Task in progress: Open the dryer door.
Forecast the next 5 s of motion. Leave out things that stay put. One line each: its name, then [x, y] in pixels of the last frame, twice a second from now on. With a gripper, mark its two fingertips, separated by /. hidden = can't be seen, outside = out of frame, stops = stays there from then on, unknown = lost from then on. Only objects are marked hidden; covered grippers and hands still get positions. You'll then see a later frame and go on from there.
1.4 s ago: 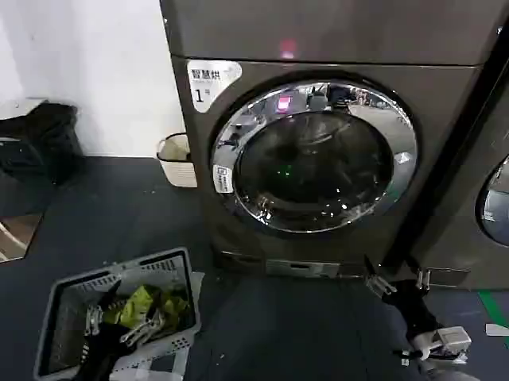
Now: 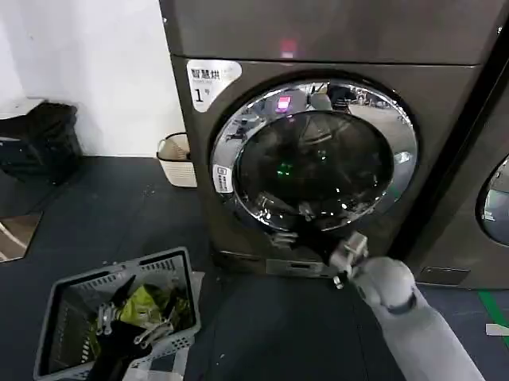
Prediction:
round glass dryer door: [314, 156] [314, 156] [314, 156] [314, 162] [315, 178] [325, 200] [331, 206] [335, 210] [349, 222] [406, 248] [448, 255]
robot's left gripper: [135, 284]/[174, 294] [131, 285]/[170, 296] [130, 285]/[169, 295] [102, 276]/[143, 282] [73, 255]/[112, 260] [95, 223]/[123, 228] [163, 212]/[184, 229] [219, 230]/[235, 255] [261, 247]/[275, 276] [324, 260]/[337, 295] [384, 274]/[399, 314]
robot's right gripper: [251, 224]/[270, 202] [226, 213]/[245, 192] [211, 207]/[229, 186] [209, 229]/[223, 205] [223, 272]/[229, 240] [263, 332]/[257, 290] [303, 320]/[301, 281] [373, 278]/[388, 251] outside outside outside

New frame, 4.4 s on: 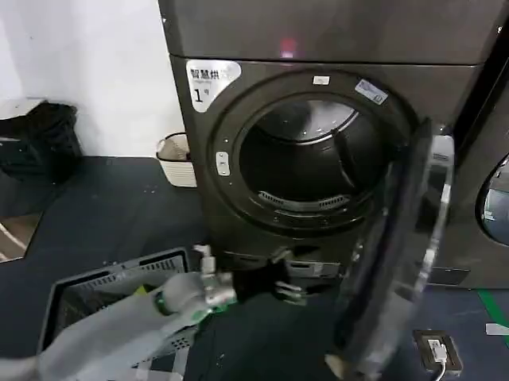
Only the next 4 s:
round glass dryer door: [396, 246] [444, 256] [467, 253] [483, 248] [485, 242] stops
robot's left gripper: [309, 256]/[322, 290] [376, 273]/[390, 313] [420, 273]/[438, 313] [464, 256]/[488, 296] [467, 240]/[494, 278] [441, 227]/[469, 266] [344, 232]/[362, 270] [225, 251]/[238, 281] [135, 278]/[139, 310]

